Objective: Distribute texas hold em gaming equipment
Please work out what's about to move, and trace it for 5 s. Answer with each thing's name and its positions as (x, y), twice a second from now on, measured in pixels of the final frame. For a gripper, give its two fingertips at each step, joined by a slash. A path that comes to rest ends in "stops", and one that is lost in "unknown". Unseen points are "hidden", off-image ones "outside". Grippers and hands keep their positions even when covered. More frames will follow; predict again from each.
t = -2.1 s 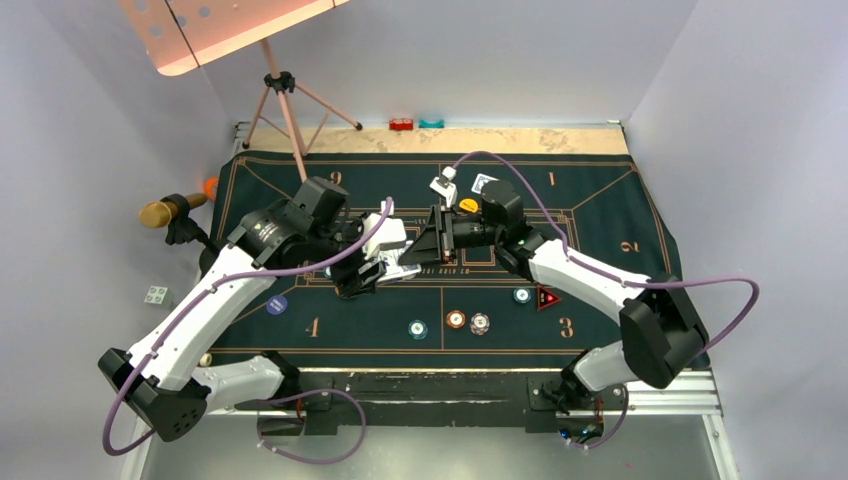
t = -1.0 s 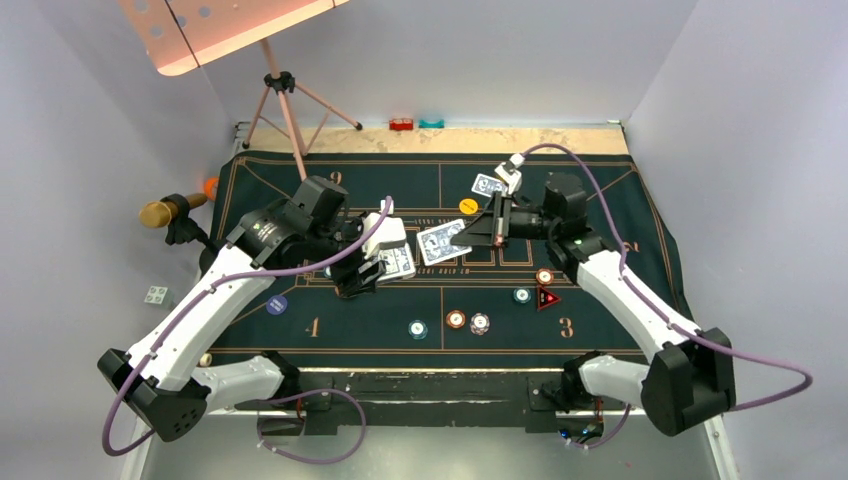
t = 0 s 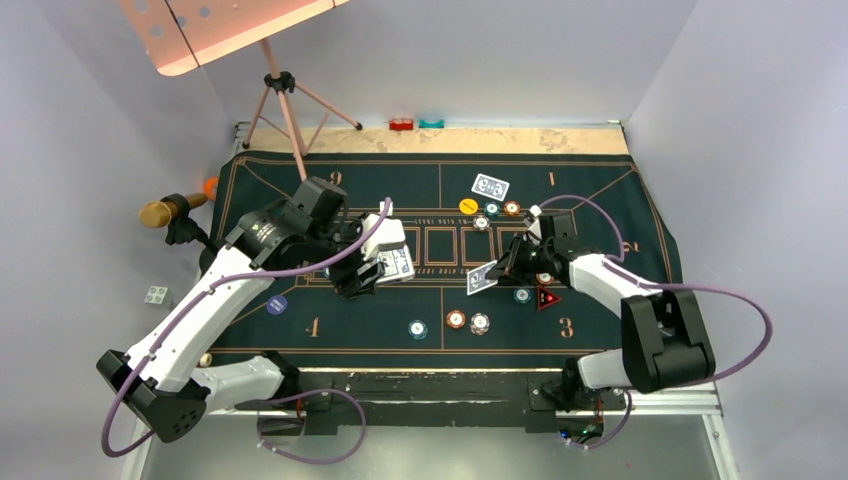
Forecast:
blue-backed playing card: (391, 264) (391, 264) (391, 264) (393, 265) (395, 265) (401, 263) (412, 259) (417, 239) (417, 207) hidden hidden
robot's right gripper: (486, 276)/(486, 276) (491, 273)/(508, 281) (448, 230)/(469, 238) (391, 256)/(406, 255) (391, 262)/(399, 262) (409, 260)/(413, 261) (428, 249)/(428, 249) (441, 233)/(441, 233) (439, 195)/(439, 195) (366, 227)/(366, 227) (349, 227)/(349, 227)

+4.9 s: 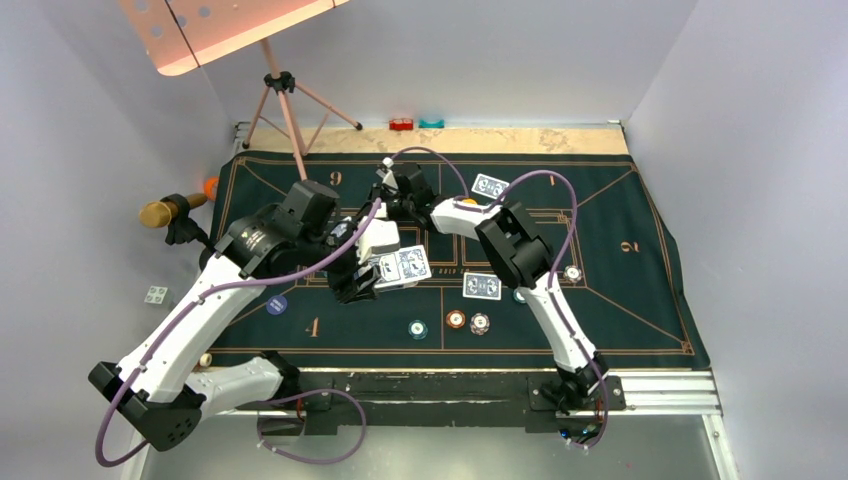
blue-backed playing card: (407, 264) (407, 264) (407, 264) (407, 263) (409, 261) (413, 259) (422, 256) (431, 247) (458, 214) (482, 152) (496, 165)
robot's right gripper: (349, 228)/(349, 228) (347, 221)/(365, 229) (380, 194)/(401, 203) (411, 226)/(420, 235) (398, 257)/(406, 262) (408, 261)/(410, 263) (422, 256)/(423, 257) (433, 248)/(433, 249) (457, 217)/(457, 217) (482, 148)/(482, 148) (494, 169)/(494, 169)

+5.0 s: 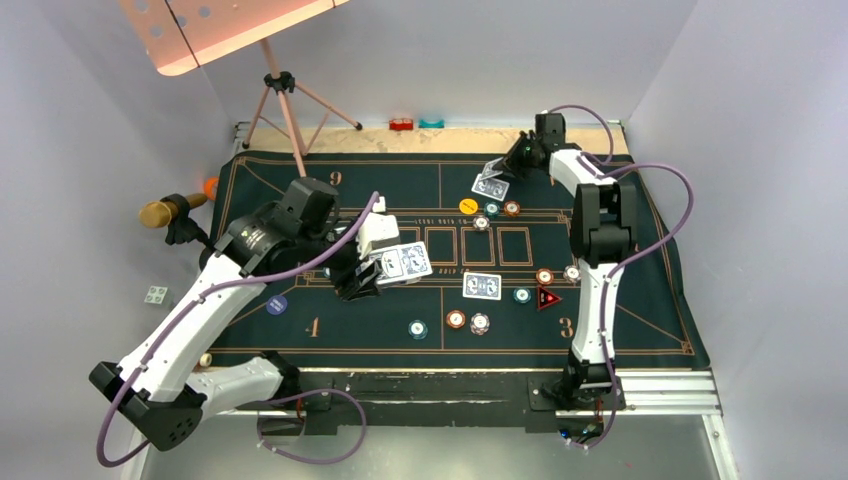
blue-backed playing card: (407, 260) (407, 260) (407, 260) (407, 257) (408, 254) (409, 255) (419, 253) (431, 248) (442, 242) (460, 241) (481, 249)
robot's right gripper: (495, 169)/(495, 169) (502, 174)/(514, 183) (508, 150)/(534, 168) (423, 219)/(442, 223) (403, 249)/(412, 249) (404, 257)/(409, 258) (418, 252)/(421, 253) (435, 246)/(436, 247) (445, 237)/(446, 238) (474, 222)/(474, 222) (484, 254)/(484, 254)

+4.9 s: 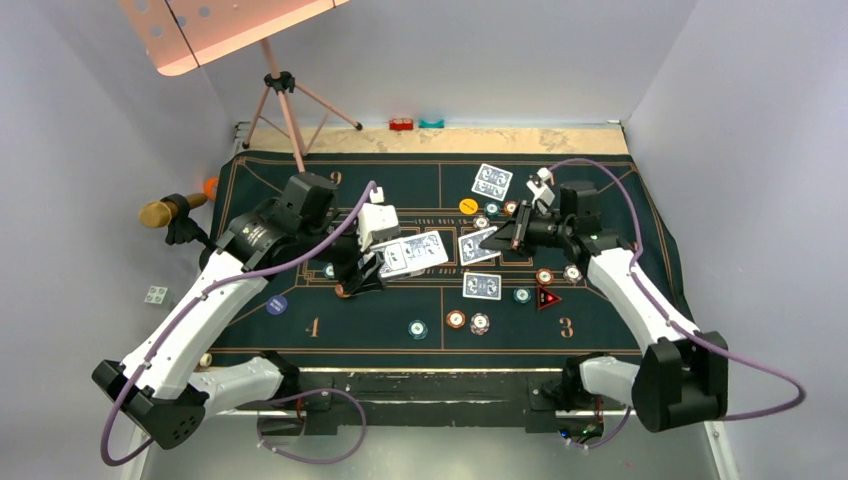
blue-backed playing card: (480, 245) (486, 260) (490, 273) stops
blue-backed red-suit playing card: (423, 251) (426, 253) (428, 255) (425, 260) (423, 263) (424, 263) (430, 263) (440, 258) (442, 252) (434, 255) (434, 257)
robot's right gripper: (482, 245)/(482, 245) (485, 267)/(485, 267) (496, 272)/(510, 277) (473, 225)/(498, 234) (426, 243)/(437, 244) (413, 257)/(425, 259) (423, 258)/(428, 259) (436, 254)/(438, 255) (441, 248)/(443, 248) (431, 251)/(433, 251) (427, 258)/(438, 260)

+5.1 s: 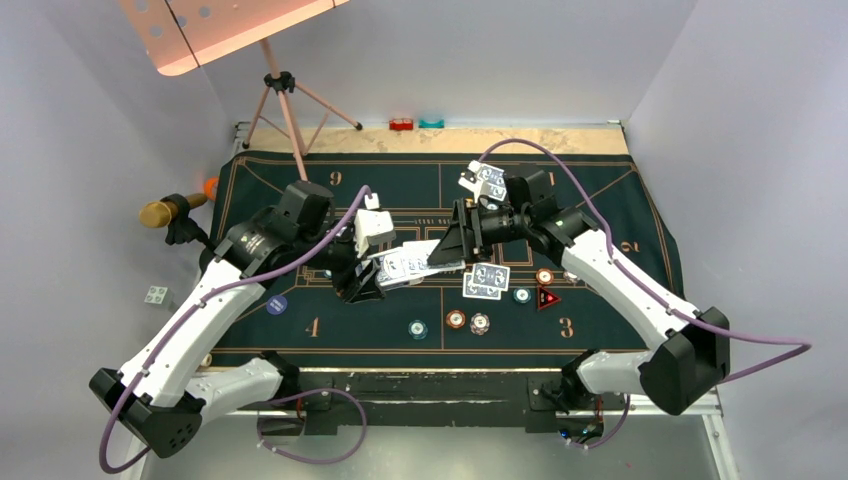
deck of blue-backed cards: (391, 270) (390, 269) (390, 269) (390, 269) (390, 269) (390, 269) (389, 270) (384, 276) (382, 279) (380, 282) (378, 285)
blue-backed red-suit playing card: (435, 257) (440, 255) (441, 253) (443, 252) (444, 247) (445, 239) (448, 202) (454, 160) hidden hidden hidden
robot's left gripper: (379, 265)/(386, 294) (378, 265)/(385, 293) (378, 265)/(384, 293) (378, 265)/(385, 293) (378, 265)/(385, 294) (378, 265)/(385, 294) (378, 266)/(385, 295) (374, 272)/(380, 302) (370, 279)/(375, 309) stops
robot's right gripper: (429, 261)/(440, 263) (434, 265)/(446, 267) (443, 260)/(454, 261) (451, 248)/(459, 248) (455, 241)/(458, 241) (457, 235)/(457, 235) (463, 181)/(463, 181) (463, 160)/(463, 160) (446, 163)/(446, 163) (430, 194)/(430, 194) (404, 218)/(404, 218)

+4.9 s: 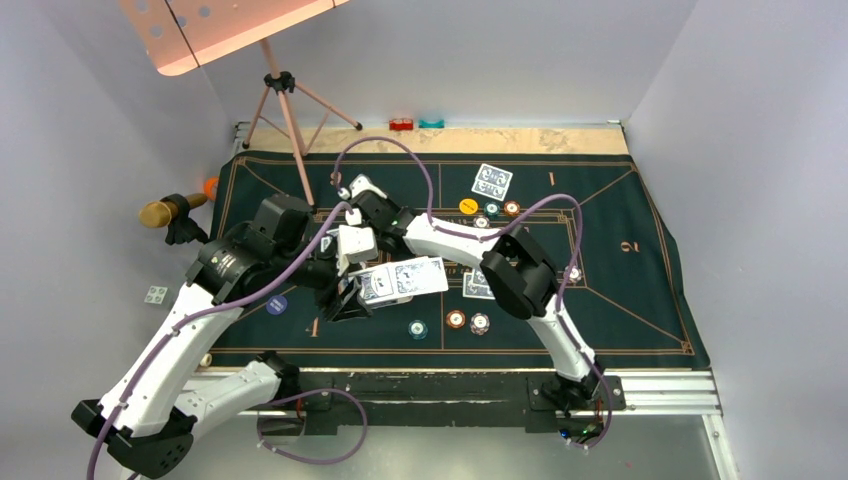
blue-backed playing card: (421, 276) (418, 278) (416, 278) (416, 278) (416, 277) (416, 276) (419, 268) (422, 264) (429, 259) (436, 256) (437, 256)
robot's right gripper: (405, 215)/(405, 215) (399, 235)/(402, 231) (398, 243)/(406, 234) (406, 185)/(438, 176) (432, 197)/(452, 199) (424, 252)/(437, 253) (419, 275)/(434, 279) (424, 273)/(430, 275) (431, 267)/(435, 268) (441, 265)/(442, 265) (444, 266)/(445, 266)

